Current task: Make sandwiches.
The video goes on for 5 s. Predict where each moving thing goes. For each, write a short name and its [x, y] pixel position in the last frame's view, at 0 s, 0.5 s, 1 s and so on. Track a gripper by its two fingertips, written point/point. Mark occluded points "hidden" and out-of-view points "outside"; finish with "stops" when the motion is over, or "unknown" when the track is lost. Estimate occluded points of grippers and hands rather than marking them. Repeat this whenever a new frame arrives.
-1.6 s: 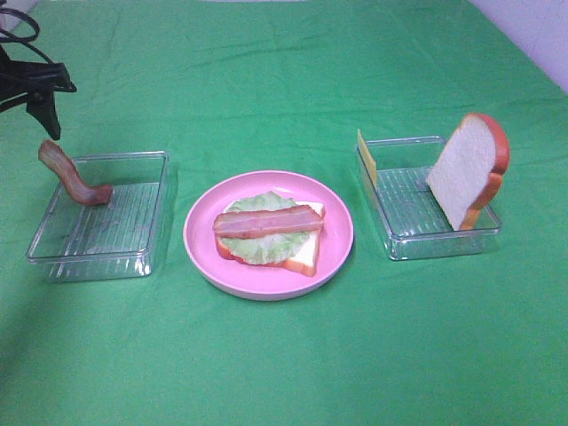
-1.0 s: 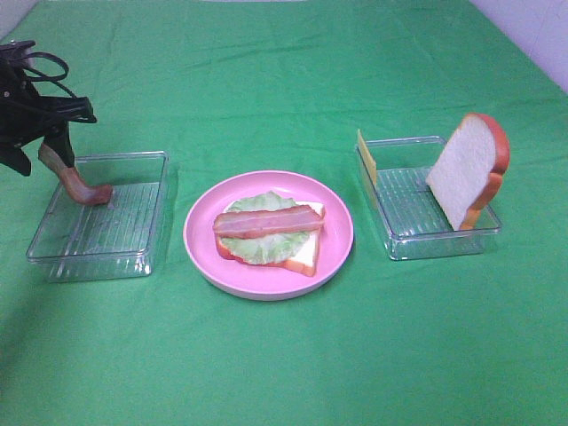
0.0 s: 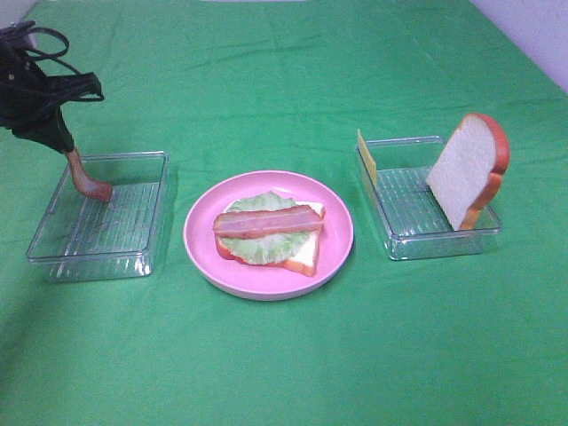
bacon strip: [81, 176] [165, 148] [250, 121] [312, 170] [290, 200] [272, 216] [266, 223] stops
left gripper: [67, 154]/[73, 150] [153, 128]/[159, 123] [239, 102]/[245, 96] [303, 155]/[309, 149] [271, 185]/[277, 181] [234, 194]/[271, 192] [194, 159]/[257, 161] [74, 107]/[156, 124] outside outside outside

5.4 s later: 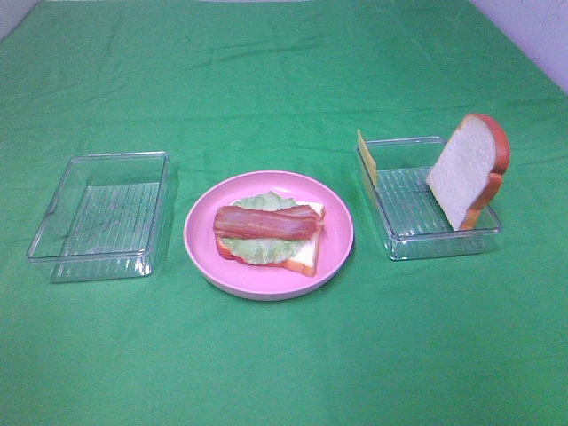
right gripper: outside outside outside outside [427, 139]/[501, 129] [399, 138]/[462, 127] [371, 140]/[420, 130] [356, 143]/[398, 138] [343, 150]/[377, 149] [355, 158]/[371, 156] [362, 159]/[369, 157]

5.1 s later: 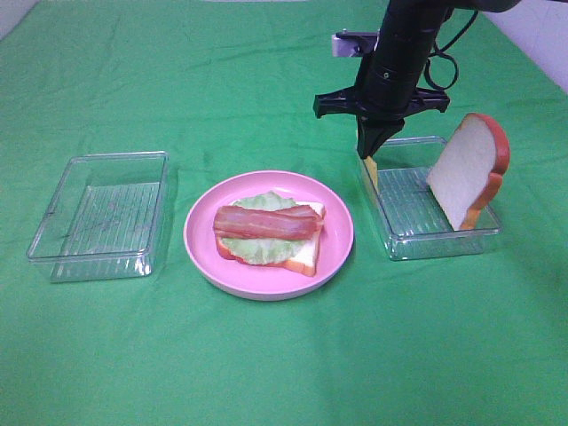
yellow cheese slice: [369, 165] [365, 132] [336, 124] [251, 162] [223, 191] [253, 206] [262, 212] [269, 218] stops
right gripper: [363, 159]/[368, 157] [363, 119]/[369, 117] [336, 105]/[342, 103] [250, 142]/[257, 139] [226, 171]/[233, 168] [263, 188]/[269, 184] [284, 163]/[308, 155] [303, 136]/[347, 123] [407, 79]/[462, 73] [474, 101]/[531, 102] [470, 137]/[524, 141]

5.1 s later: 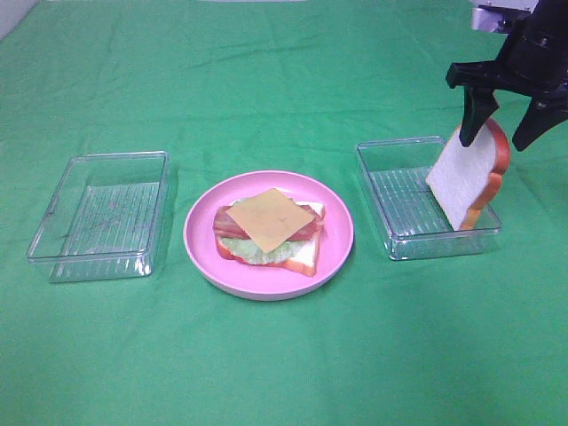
white bread slice: [468, 171] [466, 150] [465, 128] [440, 111] [358, 131] [325, 148] [316, 161] [288, 180] [260, 198] [253, 205] [256, 209]
right gripper: [466, 146]/[519, 150] [471, 127]/[514, 127] [476, 108]/[509, 103] [457, 92]/[483, 91] [383, 114]/[407, 126] [355, 135]/[378, 153] [342, 151]/[364, 169] [311, 170]/[332, 186] [280, 188]/[300, 204] [271, 195]/[297, 213] [271, 190]/[309, 218]

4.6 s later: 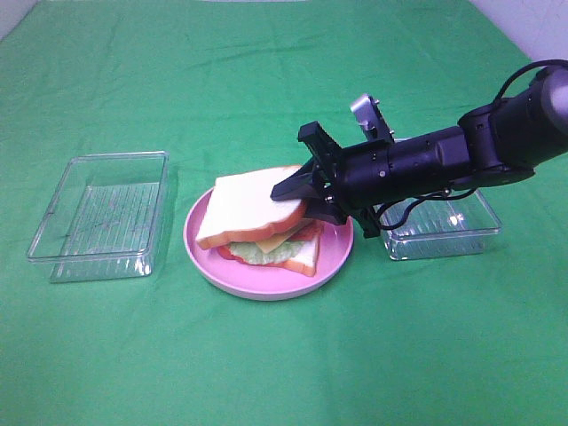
right gripper: [271, 194]/[300, 215] [271, 188]/[311, 219] [315, 198]/[367, 216] [414, 219]/[450, 233] outside outside outside outside outside outside outside

